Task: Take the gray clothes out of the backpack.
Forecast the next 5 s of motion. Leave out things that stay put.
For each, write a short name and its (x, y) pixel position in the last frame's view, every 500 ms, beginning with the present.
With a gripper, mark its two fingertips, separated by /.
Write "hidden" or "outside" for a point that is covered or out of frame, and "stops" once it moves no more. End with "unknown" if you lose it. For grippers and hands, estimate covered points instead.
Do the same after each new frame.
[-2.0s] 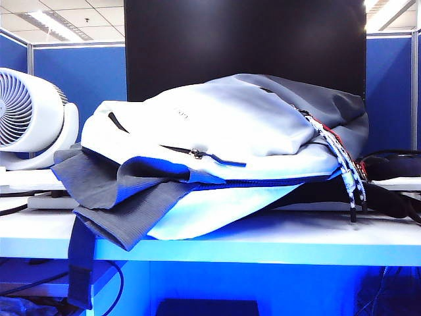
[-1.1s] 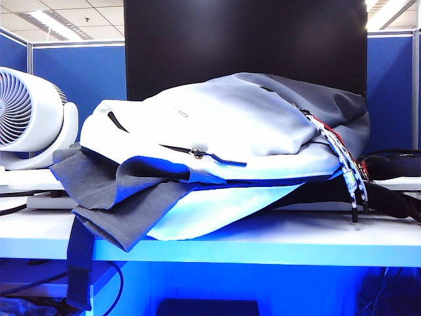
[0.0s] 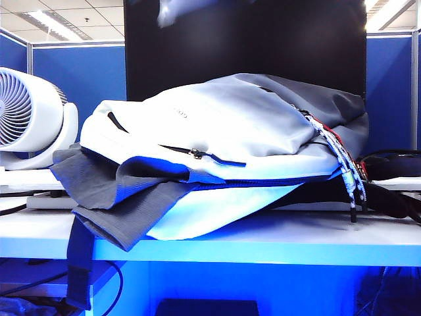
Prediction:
gray clothes: (150, 178) (150, 178) (150, 178) (151, 182) (150, 178) (148, 167) (150, 163) (156, 163) (154, 166) (154, 168) (130, 151)
white and gray backpack: (230, 151) (230, 151) (230, 151) (231, 154) (231, 151) (231, 138) (235, 130) stops
robot's left gripper: outside outside outside outside outside outside outside (120, 99)/(154, 81) (179, 108)/(218, 103) (218, 140)/(252, 132) (233, 146)/(236, 145)
robot's right gripper: outside (84, 117)/(149, 98) (101, 150)/(156, 125) (125, 165)/(165, 144) (140, 142)/(144, 140) (158, 46)/(162, 45) outside outside (249, 8)/(253, 9) outside outside

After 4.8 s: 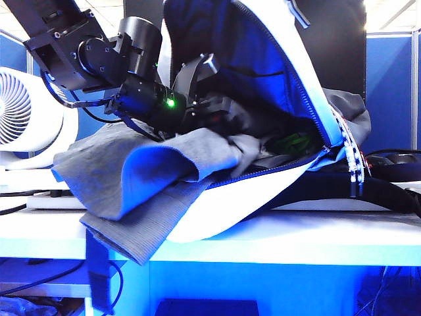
gray clothes: (156, 169) (103, 134) (51, 100) (31, 90) (42, 118) (50, 147) (60, 144) (66, 146) stops
white and gray backpack: (236, 130) (235, 131) (234, 131) (233, 139) (231, 152) (230, 163) stops
robot's left gripper: (228, 146)/(251, 143) (200, 91)/(203, 90) outside outside (43, 71)/(46, 71) (46, 104)/(81, 98) outside outside outside outside outside
robot's right gripper: outside outside outside (235, 41)/(239, 42) (175, 41)/(200, 63) outside outside outside outside outside outside

